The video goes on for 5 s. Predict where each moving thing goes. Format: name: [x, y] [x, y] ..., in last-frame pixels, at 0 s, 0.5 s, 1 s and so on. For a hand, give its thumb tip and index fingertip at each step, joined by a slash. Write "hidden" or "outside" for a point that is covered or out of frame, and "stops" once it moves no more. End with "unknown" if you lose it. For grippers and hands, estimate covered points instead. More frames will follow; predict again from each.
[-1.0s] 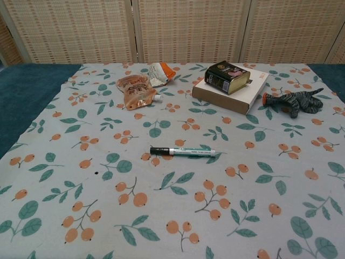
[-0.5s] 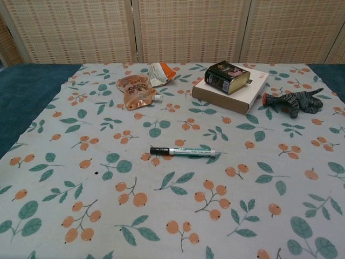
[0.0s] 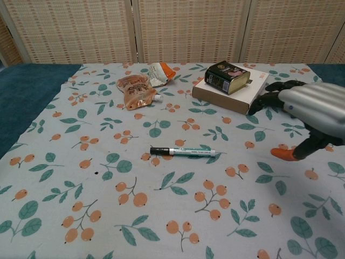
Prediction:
green and white marker: [189, 152] [189, 152] [189, 152] [190, 153] [190, 154] [191, 149] [190, 135] [178, 135] [175, 138] [173, 139] [172, 139]
black marker cap: [160, 151] [160, 151] [160, 151] [160, 152] [160, 154] [160, 147] [158, 132] [147, 131] [143, 133] [142, 135] [142, 131]
left robot hand: outside outside outside outside outside outside [39, 144]/[56, 130] [109, 145]/[113, 132] [129, 142]/[129, 133] [137, 141]/[133, 135] [140, 136]/[133, 134]
right robot hand: [272, 152]/[250, 113] [206, 156]/[197, 138] [192, 159]/[186, 145] [190, 158]/[187, 148] [191, 159]/[188, 149] [192, 155]/[189, 145] [192, 142]/[189, 130] [180, 141]/[177, 130] [176, 144]/[174, 133] [174, 145]/[171, 134] [172, 146]/[170, 134]

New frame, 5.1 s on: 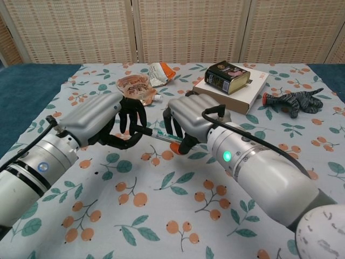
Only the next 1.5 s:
green and white marker: [172, 139] [172, 136] [180, 136] [195, 143]
black marker cap: [142, 129] [141, 125] [132, 119] [124, 138]
left robot hand: [140, 134]/[132, 133] [140, 129]/[130, 130] [130, 124]/[118, 119] [114, 136]/[110, 132]
right robot hand: [171, 146]/[170, 134] [171, 142]/[170, 131] [182, 143]/[180, 132] [196, 149]/[183, 130]

